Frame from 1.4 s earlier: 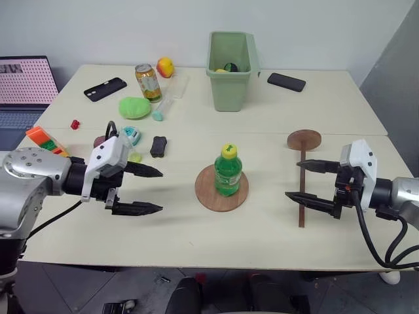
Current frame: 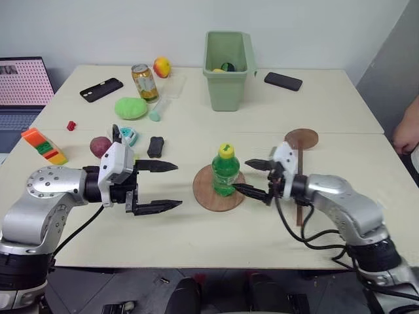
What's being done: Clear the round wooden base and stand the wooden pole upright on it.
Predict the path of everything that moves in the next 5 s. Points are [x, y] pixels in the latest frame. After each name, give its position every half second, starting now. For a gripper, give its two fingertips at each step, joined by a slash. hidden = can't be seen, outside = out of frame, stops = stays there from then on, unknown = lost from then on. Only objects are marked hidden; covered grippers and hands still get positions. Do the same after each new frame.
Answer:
green soda bottle with yellow cap: [227, 171] [220, 168] [221, 169] [319, 114] [332, 123] [345, 132] [355, 139] stops
wooden pole with round top: [301, 160] [299, 160] [299, 160] [299, 160] [298, 159] [296, 158] [295, 157] [295, 157] [296, 157] [264, 141] [219, 116]
left gripper: [183, 202]/[178, 167] [183, 205]/[179, 171] [182, 206]/[179, 171] [194, 192]/[189, 160] [196, 193]/[190, 161] [197, 193]/[192, 161] [196, 193]/[192, 161] [189, 200]/[191, 166] [189, 204]/[192, 168] [189, 204]/[190, 170] [188, 205]/[187, 171]
right gripper: [232, 185]/[244, 162] [207, 182]/[220, 161] [202, 179]/[213, 162] [293, 120]/[307, 111] [304, 136]/[321, 125] [316, 152]/[334, 139] [322, 165]/[343, 148] [291, 170]/[306, 156] [288, 174]/[295, 163] [258, 161]/[263, 154] [209, 140]/[215, 135]

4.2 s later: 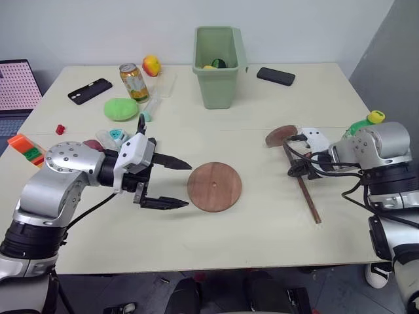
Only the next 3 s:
wooden pole with round top: [291, 156] [246, 131] [210, 112] [210, 119] [207, 125] stops
left gripper: [189, 204]/[192, 169] [188, 204]/[189, 170] [188, 205]/[185, 172] [186, 207]/[182, 174] stops
right gripper: [287, 174]/[292, 166] [239, 153]/[244, 147] [200, 138]/[205, 133] [200, 146]/[204, 140] [197, 151]/[202, 145] stops

